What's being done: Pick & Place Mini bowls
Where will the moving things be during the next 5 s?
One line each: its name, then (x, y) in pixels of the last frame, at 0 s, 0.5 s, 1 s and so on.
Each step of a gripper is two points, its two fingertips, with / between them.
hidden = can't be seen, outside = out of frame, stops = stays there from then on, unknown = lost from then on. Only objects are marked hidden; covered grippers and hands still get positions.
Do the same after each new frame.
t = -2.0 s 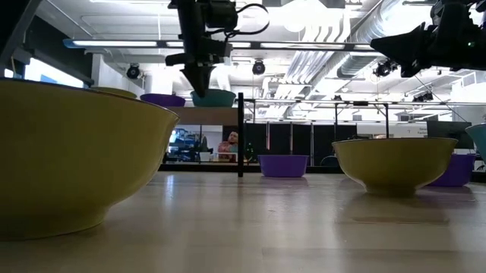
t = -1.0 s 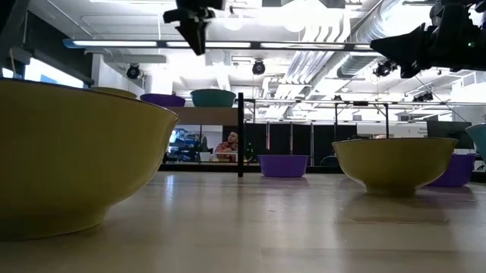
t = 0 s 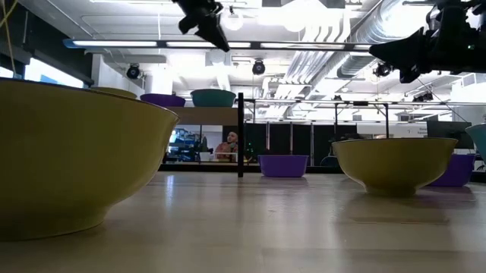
purple bowl: (283, 165) (283, 165) (283, 165) (283, 165) (283, 165) (283, 165) (283, 165) (283, 165) (283, 165) (294, 165) (269, 142)
robot's left gripper: (226, 51)/(226, 51) (220, 67)/(220, 67) (198, 68)/(198, 68) (188, 74)/(188, 74) (188, 74)/(188, 74) (187, 79)/(187, 79) (183, 86)/(183, 86) (183, 86)/(183, 86) (182, 89)/(182, 89) (182, 88)/(182, 88) (178, 88)/(178, 88)
robot's right gripper: (370, 50)/(370, 50) (370, 50)/(370, 50) (364, 57)/(364, 57) (361, 93)/(362, 96) (379, 109)/(382, 110) (365, 126)/(371, 124) (317, 129)/(322, 130) (297, 153)/(295, 147) (296, 166)/(295, 163) (297, 161)/(297, 161) (275, 132)/(275, 132)

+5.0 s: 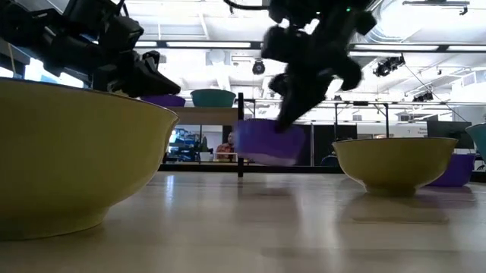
purple bowl: (269, 142) (197, 155) (184, 164) (182, 166) (182, 166) (182, 166) (183, 166) (183, 153) (176, 99) (163, 55) (160, 74)
robot's left gripper: (178, 88)/(178, 88) (169, 83)/(169, 83) (167, 84)/(167, 84) (163, 86)/(163, 86) (162, 90)/(161, 90) (164, 123)/(150, 125) (159, 154)/(149, 158) (152, 164)/(152, 164) (159, 79)/(159, 79) (157, 43)/(157, 43) (156, 73)/(156, 73)
robot's right gripper: (275, 132)/(275, 132) (206, 146)/(205, 146) (191, 148)/(189, 147) (227, 119)/(227, 119) (279, 85)/(279, 85) (302, 88)/(302, 88) stops

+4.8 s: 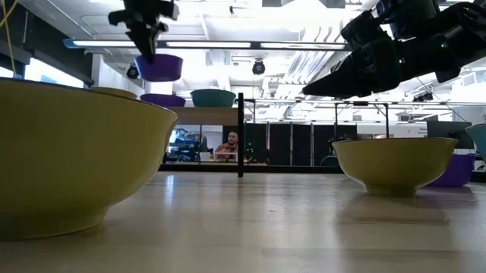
purple bowl: (159, 67) (161, 83) (164, 89) (164, 94) (163, 98) (163, 99) (163, 99) (163, 99) (163, 99) hidden hidden
robot's left gripper: (151, 63)/(151, 63) (155, 79)/(155, 79) (158, 87)/(158, 87) (155, 88)/(154, 88) (156, 88)/(152, 88) (152, 60)/(152, 60) (165, 58)/(164, 58) (171, 72)/(171, 72) (146, 73)/(145, 73) (139, 97)/(105, 79) (122, 143)/(96, 132)
robot's right gripper: (303, 91)/(303, 91) (303, 91)/(303, 91) (303, 90)/(303, 90) (303, 91)/(303, 91) (303, 91)/(303, 91) (304, 92)/(304, 92) (302, 85)/(302, 85) (301, 83)/(301, 83) (306, 89)/(306, 89) (324, 84)/(324, 84) (342, 83)/(342, 83)

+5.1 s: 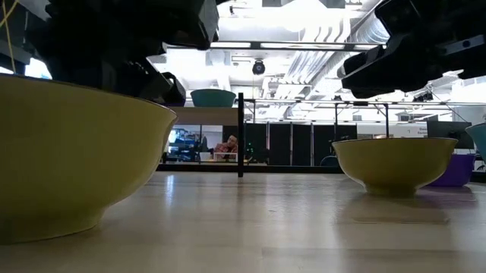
yellow bowl: (53, 155) (56, 155) (58, 154) (65, 156) (77, 156) (81, 158) (85, 159) (87, 160) stops
robot's left gripper: (114, 155)/(92, 147) (82, 134)/(81, 133) (96, 141)/(95, 141) (104, 145)/(103, 145) (108, 146)/(102, 145) (102, 144)/(92, 143) (121, 113)/(113, 112) (124, 102)/(123, 102) (81, 113)/(81, 113) (77, 134)/(59, 134) (75, 149)/(59, 152)
robot's right gripper: (345, 83)/(345, 83) (346, 82)/(346, 82) (346, 84)/(346, 84) (340, 86)/(340, 86) (322, 80)/(322, 80) stops

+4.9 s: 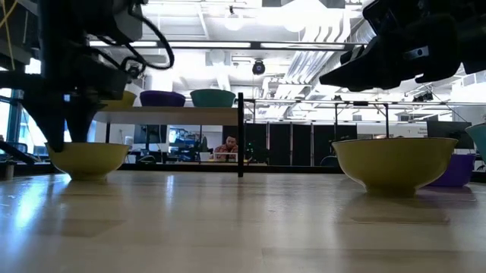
yellow bowl: (87, 160) (93, 160) (93, 160) (94, 160) (95, 160) (102, 149) (151, 49) (139, 55) (127, 60) (118, 68) (115, 79)
robot's left gripper: (77, 149)/(59, 152) (76, 150)/(70, 151) (87, 150)/(76, 153) (89, 149)/(78, 153) (85, 159)/(74, 164) (84, 147)/(82, 147) (135, 47)/(134, 47) (141, 30)/(141, 30) (124, 54)/(124, 54) (118, 72)/(118, 72) (113, 84)/(113, 84)

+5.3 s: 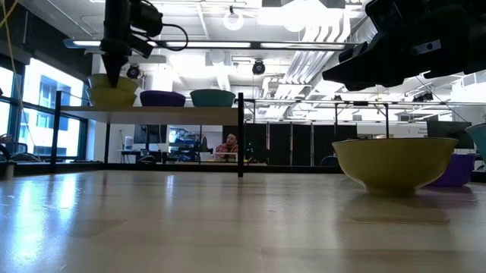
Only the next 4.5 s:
robot's left gripper: (113, 86)/(113, 86) (114, 86)/(114, 86) (109, 90)/(109, 90) (109, 87)/(109, 87) (110, 87)/(110, 87) (108, 86)/(107, 86) (111, 75)/(110, 75) (110, 83)/(110, 83) (125, 54)/(125, 54) (145, 52)/(145, 52)
robot's right gripper: (324, 76)/(324, 76) (325, 75)/(325, 75) (325, 75)/(325, 75) (325, 75)/(325, 75) (325, 75)/(325, 75) (325, 75)/(325, 75) (325, 75)/(325, 75) (325, 75)/(325, 75) (324, 76)/(324, 76) (315, 71)/(315, 71)

